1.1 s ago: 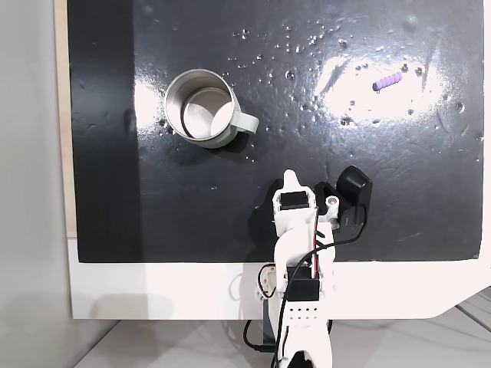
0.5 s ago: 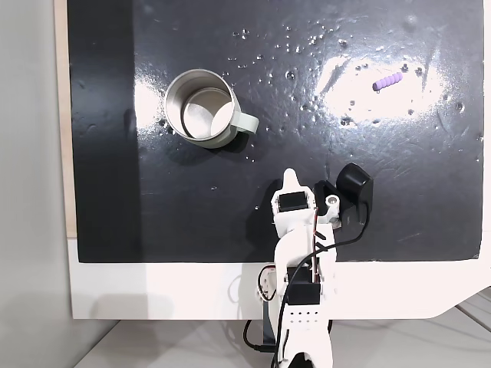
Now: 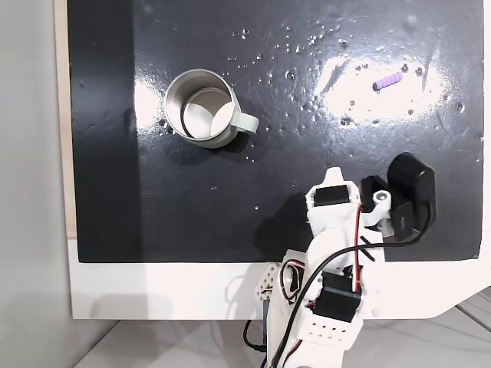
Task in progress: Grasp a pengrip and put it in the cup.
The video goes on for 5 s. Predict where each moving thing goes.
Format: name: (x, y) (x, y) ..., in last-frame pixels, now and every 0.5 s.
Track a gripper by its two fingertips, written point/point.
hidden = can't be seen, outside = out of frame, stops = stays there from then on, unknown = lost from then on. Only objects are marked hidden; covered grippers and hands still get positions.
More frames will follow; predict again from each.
gripper: (337, 170)/(337, 169) (383, 156)/(381, 139) (401, 135)/(400, 115) (415, 107)/(416, 86) (418, 89)/(419, 67) (418, 69)/(421, 45) (399, 79)/(400, 56) (386, 89)/(386, 67) (387, 91)/(386, 85) (376, 89)/(376, 87) (329, 68)/(329, 66)

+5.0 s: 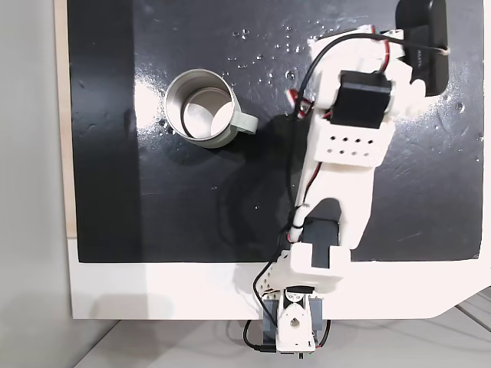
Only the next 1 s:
gripper: (329, 68)/(329, 66) (223, 85)/(223, 84) (196, 111)/(196, 109)

